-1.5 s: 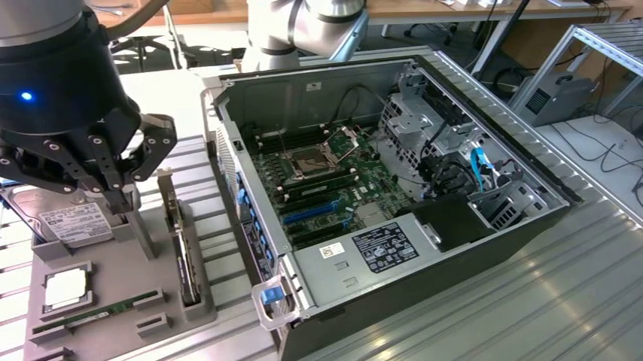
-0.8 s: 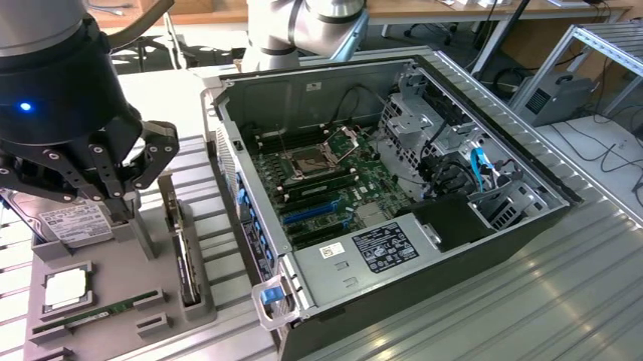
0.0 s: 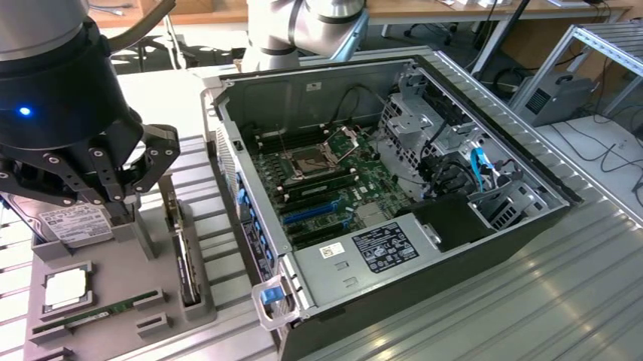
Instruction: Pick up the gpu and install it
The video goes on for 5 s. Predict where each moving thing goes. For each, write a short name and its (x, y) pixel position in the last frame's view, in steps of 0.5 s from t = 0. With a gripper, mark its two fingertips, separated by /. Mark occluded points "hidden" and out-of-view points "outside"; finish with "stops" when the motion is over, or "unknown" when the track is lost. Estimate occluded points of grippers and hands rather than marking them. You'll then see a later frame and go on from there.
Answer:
gripper: (126, 215)/(125, 215) (126, 215)/(125, 215) (128, 215)/(127, 215) (135, 215)/(134, 215) (143, 214)/(143, 214) (155, 213)/(155, 213) (162, 212)/(162, 212) (167, 211)/(166, 211) (167, 211)/(167, 211) (176, 209)/(159, 213) (189, 205)/(144, 214)

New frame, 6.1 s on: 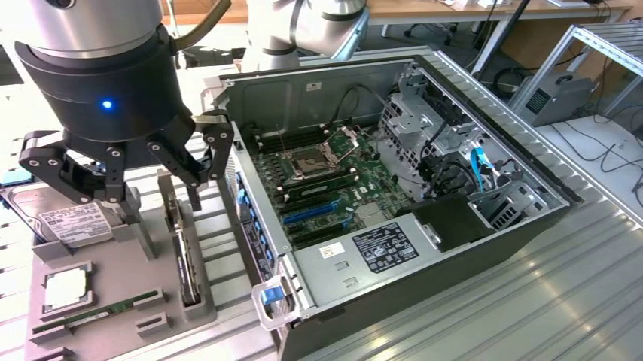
gripper: (194, 203)/(138, 215) (191, 204)/(141, 215) (181, 194)/(150, 200) (185, 202)/(155, 208) (187, 204)/(157, 210) (188, 206)/(159, 212) (190, 208)/(161, 214) (191, 209)/(162, 215) (192, 211)/(164, 217) stops

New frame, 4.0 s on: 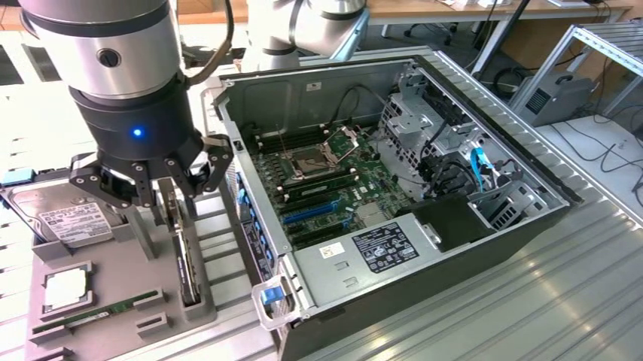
gripper: (192, 211)/(164, 217) (193, 213)/(165, 219) (193, 215)/(166, 221) (194, 216)/(166, 222) (194, 217)/(166, 223) (194, 219)/(167, 225) (195, 221)/(168, 227) stops

